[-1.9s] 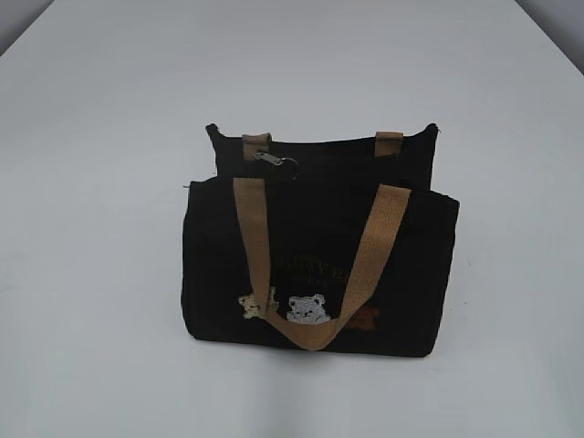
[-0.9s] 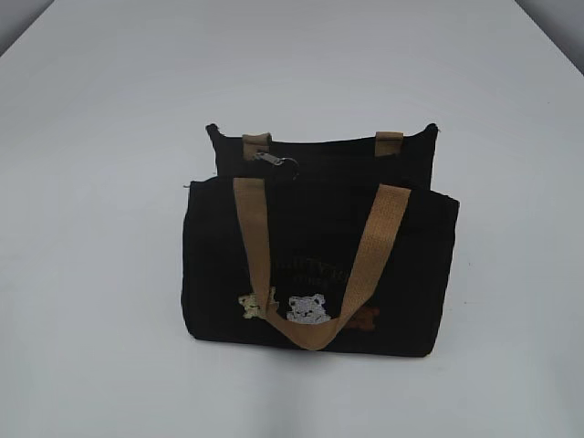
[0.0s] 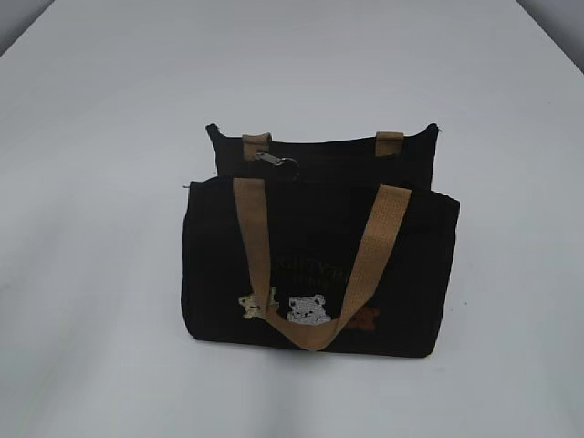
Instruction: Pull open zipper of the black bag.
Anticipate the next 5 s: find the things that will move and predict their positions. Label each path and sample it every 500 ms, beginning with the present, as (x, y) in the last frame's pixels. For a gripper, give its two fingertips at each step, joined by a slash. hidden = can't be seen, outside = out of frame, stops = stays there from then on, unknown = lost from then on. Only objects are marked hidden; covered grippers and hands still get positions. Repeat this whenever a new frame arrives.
black bag with tan handles: (319, 245) (319, 245) (320, 245) (321, 245) (322, 246) (323, 246) (327, 247) (334, 247) (346, 247) (340, 256) (340, 256)
robot's left gripper: outside (169, 160)/(189, 142) (236, 157)/(256, 142) (261, 147)/(263, 145) (264, 143)/(266, 141) (265, 142)/(267, 141) (265, 143)/(267, 142) (274, 141)/(276, 139) (281, 140)/(283, 138) (277, 146)/(279, 144) (275, 148)/(277, 146)
robot's right gripper: outside outside (498, 213)/(537, 174) (342, 162)/(367, 122) (296, 156)/(311, 124) (291, 160)/(301, 136) (296, 165)/(298, 160) (322, 154)/(323, 152) (330, 143)/(331, 142) (312, 159)/(313, 157) (311, 165)/(313, 162)

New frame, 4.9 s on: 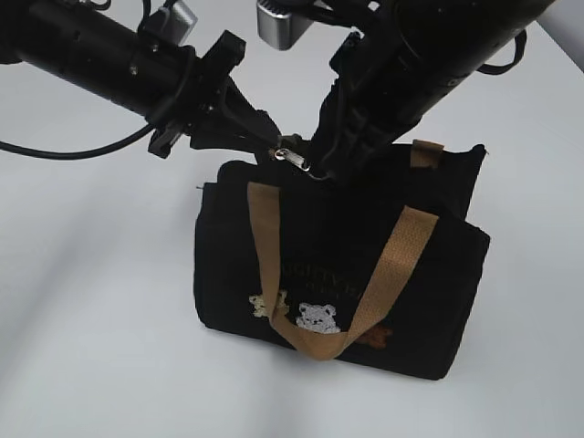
robot's left gripper: (277, 146)/(279, 145) (273, 147)/(275, 146) (273, 147)/(274, 146) (272, 150)/(273, 149) (271, 150)/(273, 149) (271, 151)/(273, 150) (271, 152)/(273, 150) (271, 152)/(272, 151) (228, 163)/(250, 151) outside/(30, 181) outside
robot's right gripper: (312, 162)/(314, 159) (312, 169)/(312, 169) (295, 180)/(299, 173) (291, 181)/(293, 178) (323, 171)/(323, 171) (423, 160)/(423, 160) (529, 158)/(529, 158) (552, 156)/(552, 156) (516, 159)/(563, 140) outside outside

